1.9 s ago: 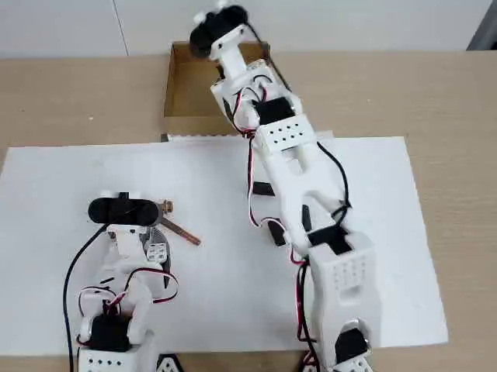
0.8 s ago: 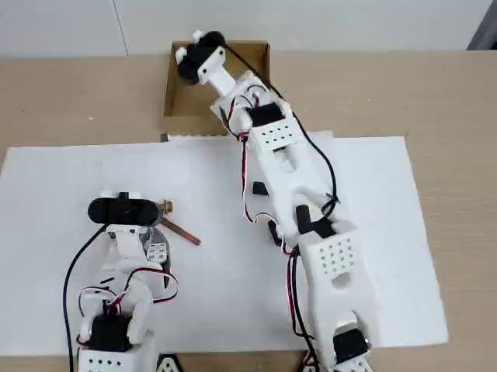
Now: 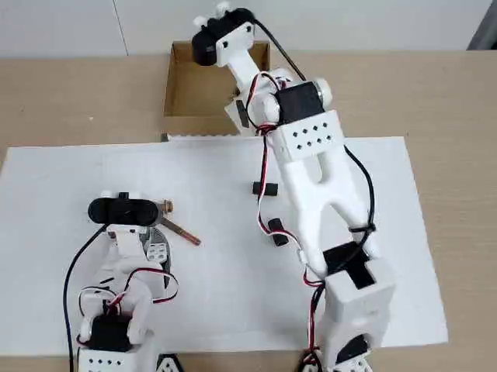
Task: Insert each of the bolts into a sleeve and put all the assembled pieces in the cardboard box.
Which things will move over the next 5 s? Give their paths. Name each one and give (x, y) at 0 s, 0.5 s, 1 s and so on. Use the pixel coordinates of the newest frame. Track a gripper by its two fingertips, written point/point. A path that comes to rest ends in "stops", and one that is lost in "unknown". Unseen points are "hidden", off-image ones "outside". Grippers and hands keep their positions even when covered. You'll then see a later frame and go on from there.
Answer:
left gripper: (149, 225)/(155, 225) (149, 225)/(155, 225) (149, 225)/(155, 225) (149, 225)/(155, 225) (149, 225)/(155, 225) (149, 225)/(155, 225) (148, 225)/(153, 225) (147, 225)/(152, 225) (127, 211)/(133, 211) (116, 204)/(125, 202) (109, 217)/(121, 213)
right gripper: (250, 119)/(271, 109) (271, 150)/(294, 142) (289, 184)/(313, 177) (296, 210)/(318, 205) (297, 219)/(317, 214) (297, 220)/(311, 218) (303, 209)/(317, 207) (309, 198)/(323, 195) (332, 209)/(347, 208) (339, 223)/(355, 223) (337, 232)/(353, 232)

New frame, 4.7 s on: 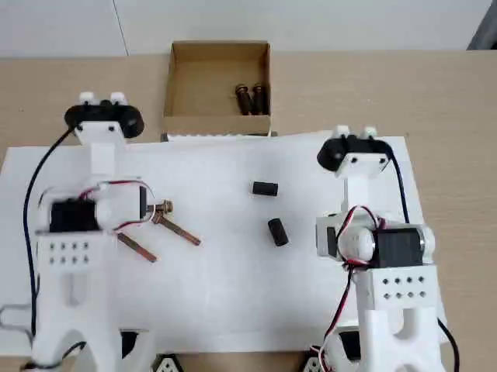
copper bolt: (134, 244) (134, 244) (134, 244) (134, 244) (134, 244) (131, 245) (147, 220) (164, 195) (167, 191) (167, 193) (194, 204)
black sleeve: hidden hidden (338, 236) (339, 236) (339, 236) (339, 236) (341, 236) (344, 235) (315, 232) (280, 228) (245, 236)
left gripper: (110, 203)/(121, 200) (108, 226)/(120, 222) (106, 248)/(120, 243) (106, 245)/(130, 228) (109, 250)/(134, 231) (108, 247)/(123, 237) (129, 219)/(141, 210) (150, 190)/(159, 184) (152, 184)/(162, 178) (149, 184)/(161, 177) (175, 195)/(188, 188)
right gripper: (339, 228)/(355, 228) (335, 234)/(351, 234) (330, 240)/(347, 240) (330, 239)/(347, 239) (330, 239)/(347, 239) (330, 239)/(347, 239) (331, 238)/(350, 238) (333, 237)/(353, 237) (306, 235)/(325, 230) (272, 232)/(289, 222) (238, 243)/(253, 229)

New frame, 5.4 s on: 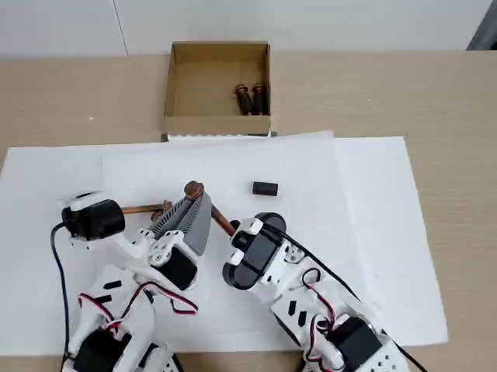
copper bolt: (211, 209) (205, 204) (218, 215) (230, 227) (238, 232) (254, 227) (269, 200) (265, 178) hidden hidden hidden
black sleeve: (241, 232) (239, 232) (239, 232) (238, 231) (238, 231) (251, 223) (267, 197) (263, 177) hidden hidden hidden
left gripper: (191, 198)/(205, 191) (184, 192)/(198, 185) (197, 205)/(212, 199) (210, 218)/(226, 213) (198, 209)/(223, 208) (170, 198)/(192, 198) (148, 205)/(154, 205) (153, 222)/(159, 222) stops
right gripper: (235, 240)/(250, 226) (235, 240)/(249, 226) (233, 240)/(248, 225) (232, 239)/(246, 223) (232, 238)/(247, 222) (243, 229)/(259, 215) (257, 202)/(275, 192) (247, 164)/(264, 157) (230, 125)/(244, 118) (223, 105)/(234, 98) (221, 107)/(236, 97)

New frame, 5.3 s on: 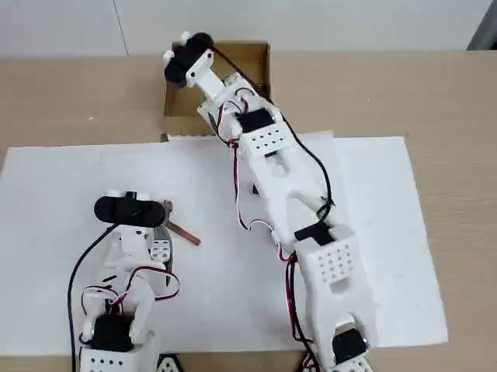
black sleeve: hidden hidden hidden (277, 232) (277, 232) hidden hidden hidden hidden (288, 202) (299, 205)
left gripper: (154, 222)/(159, 222) (154, 222)/(159, 222) (154, 222)/(159, 222) (154, 222)/(159, 222) (154, 222)/(159, 222) (154, 222)/(159, 222) (154, 222)/(159, 222) (151, 222)/(156, 222) (144, 221)/(150, 221) (137, 220)/(143, 220) (132, 225)/(141, 223)
right gripper: (220, 107)/(238, 95) (238, 127)/(258, 116) (257, 146)/(279, 137) (275, 166)/(299, 157) (271, 206)/(292, 197) (269, 228)/(289, 219) (270, 234)/(287, 226) (273, 231)/(287, 225) (276, 221)/(292, 215) (279, 210)/(297, 205) (291, 211)/(309, 208)

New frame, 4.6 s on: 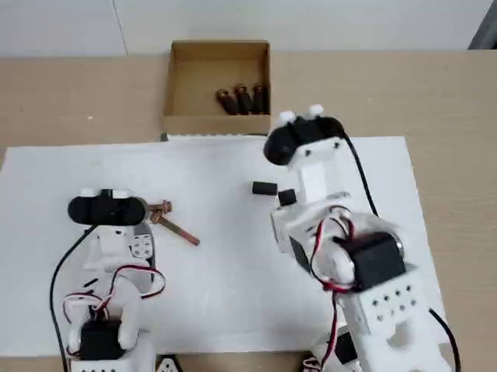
copper bolt: (175, 229) (175, 229) (175, 229) (175, 229) (175, 229) (175, 229) (173, 229) (167, 225) (175, 203) (189, 184) (189, 182)
black sleeve: (288, 202) (302, 206) (316, 211) (327, 215) (327, 215) (327, 215) (327, 215) (329, 213) (336, 221) (333, 225) (294, 219)
left gripper: (135, 220)/(141, 220) (131, 226)/(141, 223) (127, 233)/(140, 227) (126, 238)/(143, 229) (140, 239)/(162, 229) (149, 238)/(174, 228) (152, 235)/(174, 225) (148, 229)/(167, 220) (161, 203)/(175, 197) (180, 180)/(192, 176) (179, 175)/(193, 170)
right gripper: (280, 208)/(298, 203) (293, 212)/(312, 209) (307, 215)/(325, 215) (318, 219)/(336, 220) (318, 219)/(336, 220) (318, 219)/(336, 220) (318, 219)/(336, 220) (320, 217)/(339, 218) (324, 225)/(346, 225) (322, 229)/(344, 226) (284, 224)/(304, 216)

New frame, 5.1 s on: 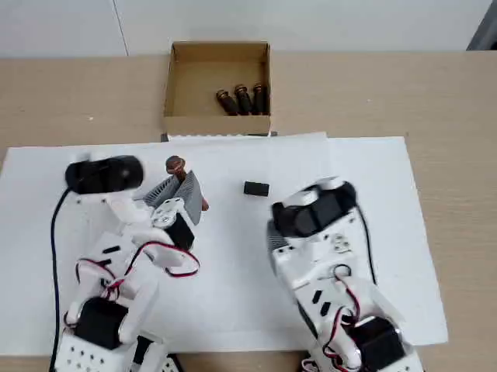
copper bolt: (187, 183) (193, 184) (201, 189) (212, 199) (222, 210) (239, 223) (256, 217) (280, 171) (258, 91) hidden hidden
black sleeve: (283, 217) (241, 222) (239, 219) (239, 220) (239, 221) (239, 221) (253, 214) (279, 170) (258, 92) hidden hidden
left gripper: (177, 176)/(192, 170) (179, 178)/(195, 171) (187, 181)/(203, 174) (195, 188)/(214, 182) (203, 195)/(225, 190) (201, 191)/(227, 187) (163, 180)/(174, 179) (158, 205)/(163, 205) (160, 222)/(165, 222) stops
right gripper: (273, 222)/(292, 214) (232, 229)/(249, 216) (230, 226)/(247, 212) (230, 227)/(247, 213) (230, 228)/(246, 213) (230, 228)/(246, 213) (245, 220)/(261, 207) (268, 173)/(288, 165) (249, 96)/(266, 91) (230, 82)/(241, 77) (233, 90)/(245, 84)

